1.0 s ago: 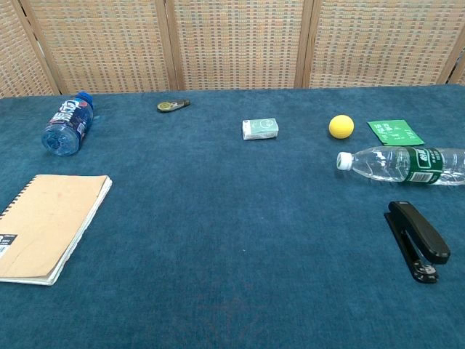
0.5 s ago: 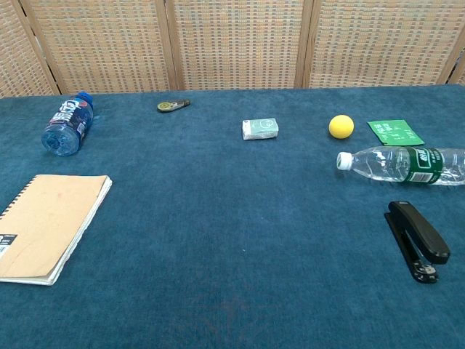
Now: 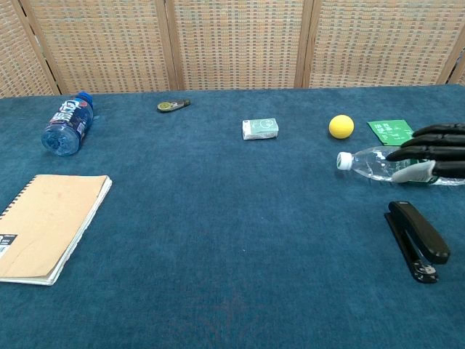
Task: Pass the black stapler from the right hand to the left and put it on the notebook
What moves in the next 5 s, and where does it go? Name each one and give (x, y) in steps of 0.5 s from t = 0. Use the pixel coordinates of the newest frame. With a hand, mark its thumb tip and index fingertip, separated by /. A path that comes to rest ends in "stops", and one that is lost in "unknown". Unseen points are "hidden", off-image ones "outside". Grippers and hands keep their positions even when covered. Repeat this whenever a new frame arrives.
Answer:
black stapler: (417, 240) (417, 240) (408, 231) (365, 185) (241, 195) (201, 222) (200, 227) stops
left robot hand: outside outside outside outside outside outside outside (0, 138)/(48, 84) (84, 200)/(169, 157) (177, 210)/(248, 202) (188, 222)/(219, 222)
right robot hand: (464, 218)/(393, 178) (445, 243)/(367, 218) (434, 238)/(380, 231) (378, 195)/(351, 189) (248, 201)/(222, 193) (224, 221)/(164, 215) (291, 151)/(209, 115) outside outside outside outside

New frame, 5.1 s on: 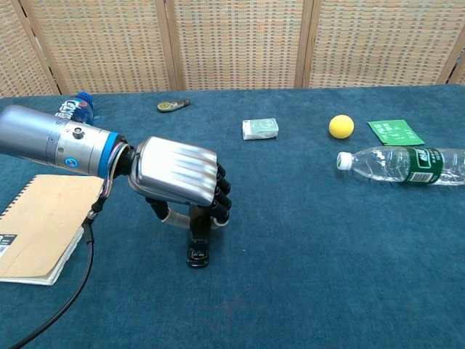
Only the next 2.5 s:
black stapler: (201, 225) (166, 161) (70, 179) (40, 198) (34, 207) (32, 213)
left robot hand: (190, 225)/(214, 225) (151, 162)/(178, 153) (52, 181)/(80, 173) (26, 200)/(52, 193) (12, 209)/(60, 185) (0, 138)/(31, 90)

